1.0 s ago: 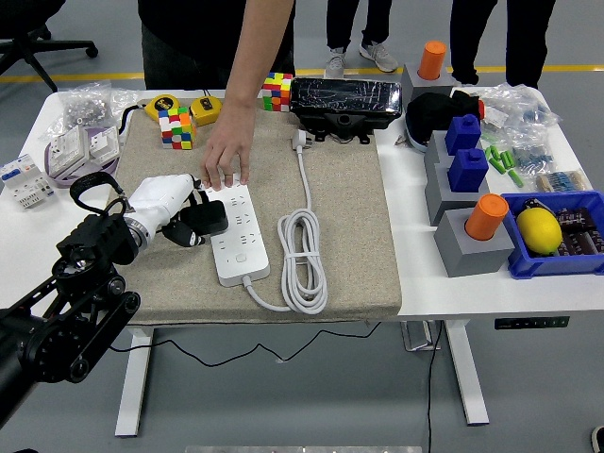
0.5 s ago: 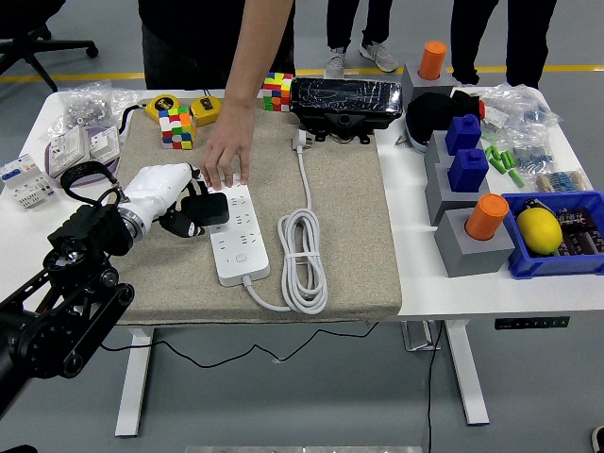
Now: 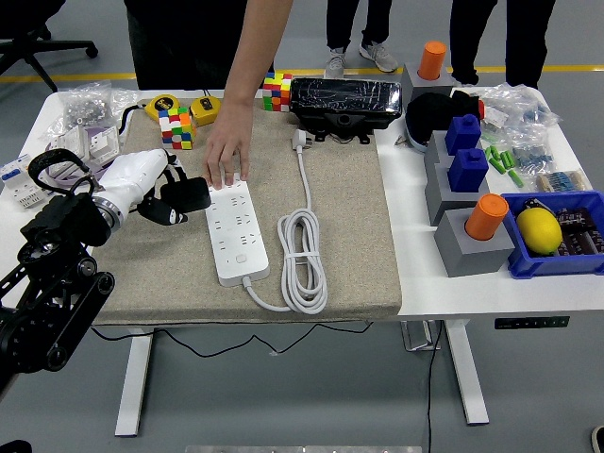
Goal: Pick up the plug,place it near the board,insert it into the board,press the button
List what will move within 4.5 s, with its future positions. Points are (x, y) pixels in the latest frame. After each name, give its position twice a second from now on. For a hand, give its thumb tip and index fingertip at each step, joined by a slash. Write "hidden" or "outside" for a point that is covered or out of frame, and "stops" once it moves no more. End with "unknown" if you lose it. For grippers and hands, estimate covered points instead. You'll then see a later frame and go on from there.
black power adapter plug: (185, 195) (158, 218) (156, 221) (155, 228) stops
white and black robot hand: (185, 218)/(183, 178) (160, 241)/(154, 202) (160, 244)/(149, 207) (158, 241)/(150, 211) (168, 213)/(150, 177) (172, 164)/(144, 129) (142, 152)/(134, 137) (125, 156)/(123, 147) (128, 158)/(122, 146) (141, 169)/(128, 150)
human hand: (211, 168)/(209, 184) (215, 154)/(220, 171) outside outside outside outside outside outside outside outside

